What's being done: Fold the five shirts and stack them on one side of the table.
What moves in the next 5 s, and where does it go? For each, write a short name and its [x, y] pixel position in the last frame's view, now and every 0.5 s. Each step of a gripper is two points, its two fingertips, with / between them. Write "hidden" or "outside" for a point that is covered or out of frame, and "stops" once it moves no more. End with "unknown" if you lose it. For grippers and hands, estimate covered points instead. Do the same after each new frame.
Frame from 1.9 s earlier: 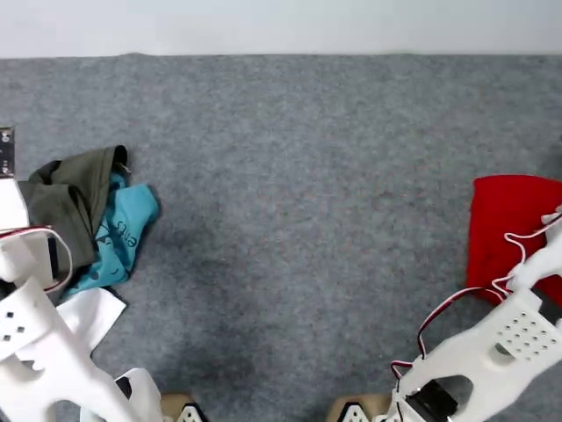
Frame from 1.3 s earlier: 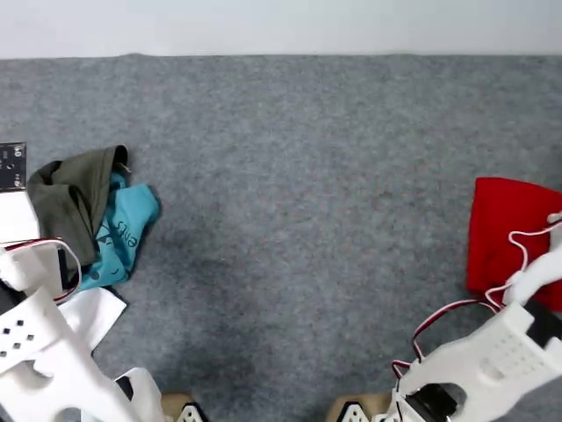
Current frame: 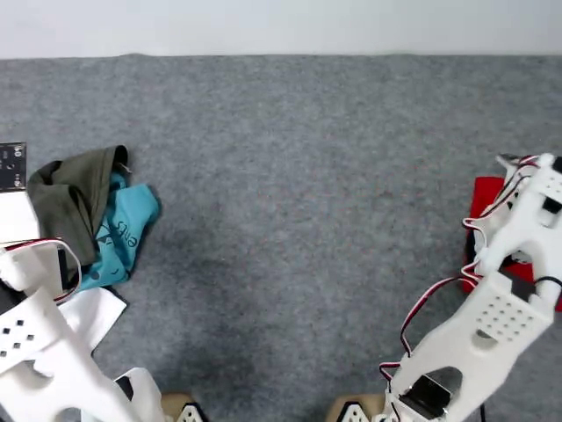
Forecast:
dark olive T-shirt: [57, 211] [57, 211] [57, 211] [57, 211] [57, 211] [66, 208] [76, 205] [92, 205] [136, 220] [281, 220] [259, 239]
royal blue shirt: hidden hidden hidden hidden [13, 303] [13, 308] [13, 313] [16, 319] [31, 332] [110, 312] [122, 315]
left gripper: [13, 246]/[47, 246] [13, 246]/[47, 246] [21, 243]/[53, 248] [29, 239]/[59, 249] [37, 236]/[66, 251] [80, 198]/[102, 209] [122, 160]/[138, 167] [178, 121]/[188, 125] [286, 77]/[296, 84] outside [200, 79]/[209, 84]
right gripper: [496, 246]/[522, 258] [496, 254]/[522, 266] [480, 267]/[505, 277] [463, 280]/[487, 289] [447, 293]/[470, 301] [449, 293]/[472, 301] [451, 294]/[474, 302] [453, 295]/[476, 302] [453, 295]/[476, 302] [451, 297]/[474, 305] [441, 295]/[464, 303]

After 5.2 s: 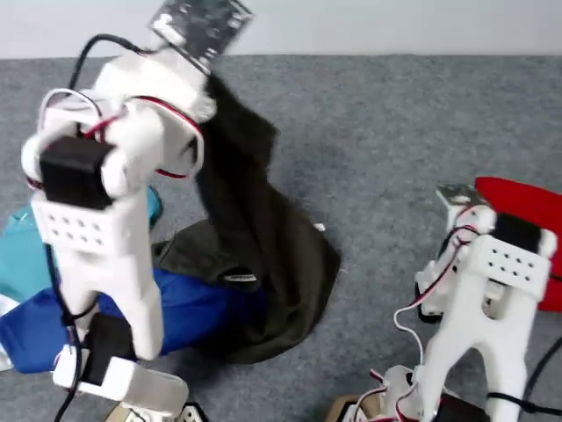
dark olive T-shirt: [250, 246] [242, 256] [247, 265] [251, 271] [251, 273] [251, 273] [246, 270] stops
royal blue shirt: [127, 316] [127, 315] [127, 314] [127, 314] [127, 314] [126, 313] [97, 282] [69, 285] [70, 293] stops
left gripper: [200, 79]/[209, 84] [133, 120]/[142, 124] [148, 99]/[179, 113] [137, 130]/[183, 151] [108, 215]/[146, 236] [107, 269]/[123, 280] [22, 213]/[29, 217] outside outside [0, 233]/[13, 224] [0, 233]/[13, 224]
right gripper: [437, 295]/[460, 302] [397, 279]/[420, 277] [382, 277]/[404, 271] [396, 279]/[418, 275] [406, 280]/[428, 278] [407, 280]/[429, 278] [407, 280]/[429, 278] [407, 280]/[429, 278] [407, 280]/[429, 278] [346, 259]/[372, 249] [323, 246]/[350, 234]

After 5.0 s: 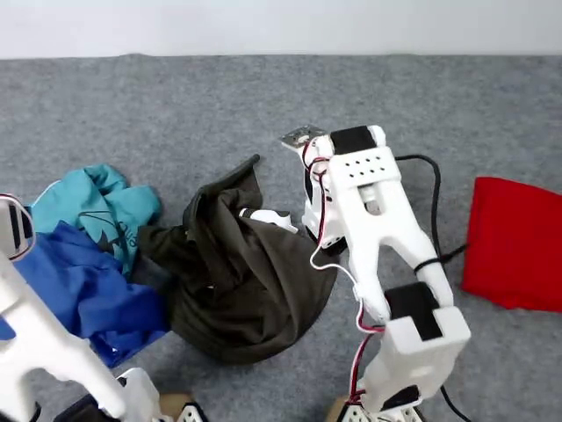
dark olive T-shirt: [243, 272] [242, 270] [242, 269] [243, 235] [272, 190] [284, 198] [292, 219] [305, 231] stops
left gripper: [0, 233]/[13, 224] [0, 241]/[17, 233] [0, 249]/[21, 243] [0, 251]/[22, 244] [0, 251]/[22, 244] [37, 244]/[68, 242] [92, 235]/[131, 238] [170, 221]/[207, 232] [207, 206]/[240, 217] [245, 191]/[274, 202] [250, 194]/[272, 203]
right gripper: [323, 246]/[350, 234] [317, 245]/[335, 237] [310, 245]/[319, 241] [332, 156]/[339, 152] [343, 48]/[351, 44] [367, 54]/[375, 49] [399, 110]/[406, 105] [439, 229]/[446, 226] [448, 234]/[455, 233] [457, 240]/[465, 241] [455, 243]/[463, 244]

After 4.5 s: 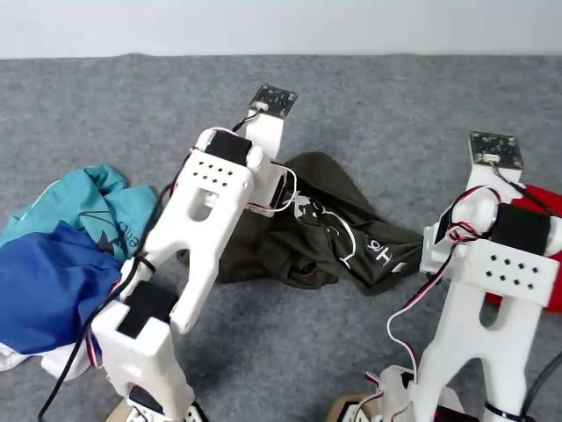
dark olive T-shirt: [303, 232] [303, 233] [303, 233] [303, 234] [299, 229] [296, 223] [288, 167] [280, 167] [270, 174] [285, 199] [307, 227]
left gripper: [245, 191]/[274, 202] [250, 194]/[272, 203] [256, 198]/[270, 203] [261, 201]/[268, 204] [258, 177]/[265, 180] [255, 153]/[263, 156] [195, 50]/[207, 52] [115, 2]/[131, 2] [21, 31]/[34, 31] [79, 45]/[91, 47] [176, 56]/[186, 59]
right gripper: [457, 240]/[465, 241] [455, 243]/[463, 244] [454, 245]/[462, 246] [452, 248]/[460, 249] [452, 248]/[460, 249] [452, 248]/[460, 249] [506, 157]/[515, 159] [549, 88]/[558, 91] outside outside [494, 162]/[503, 164]

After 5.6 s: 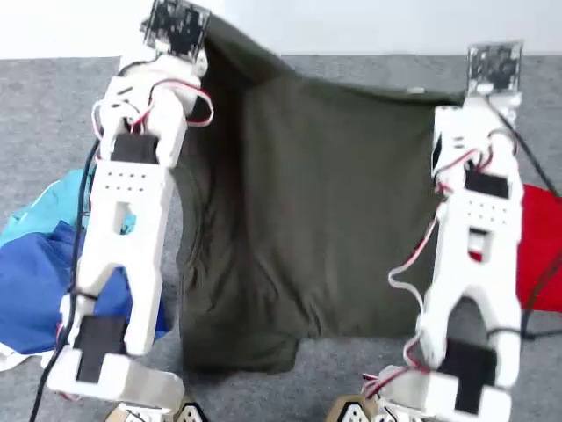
dark olive T-shirt: [303, 211] [294, 171] [292, 202] [293, 220] [294, 234] stops
left gripper: [185, 24]/[195, 26] [188, 3]/[198, 5] [195, 78]/[204, 81] [197, 161]/[205, 165] [198, 232]/[207, 236] [197, 251]/[208, 258] [193, 265]/[210, 277] [127, 257]/[152, 266] [49, 249]/[78, 249] [0, 270]/[19, 260] [0, 277]/[19, 267]
right gripper: [466, 101]/[475, 102] [443, 57]/[451, 56] [429, 116]/[438, 114] [430, 164]/[439, 163] [432, 205]/[440, 204] [434, 217]/[446, 217] [440, 229]/[458, 229] [401, 229]/[424, 225] [350, 227]/[373, 219] [292, 246]/[313, 234] [263, 244]/[283, 232]

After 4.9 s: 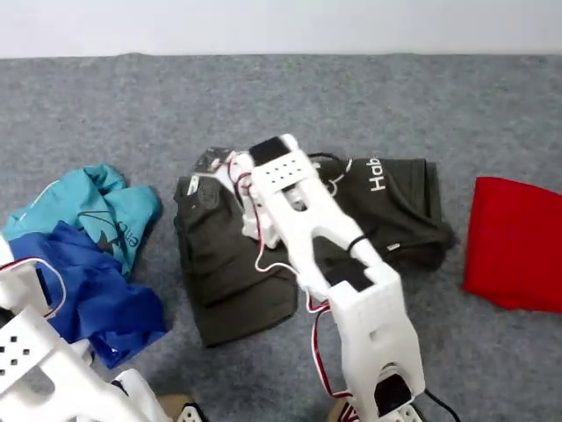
right gripper: [263, 242]/[284, 229] [261, 251]/[278, 240] [253, 252]/[271, 240] [248, 255]/[265, 243] [250, 266]/[267, 254] [251, 278]/[268, 266] [244, 268]/[260, 255] [239, 260]/[254, 247] [238, 259]/[253, 246] [240, 252]/[255, 239] [249, 253]/[263, 241]

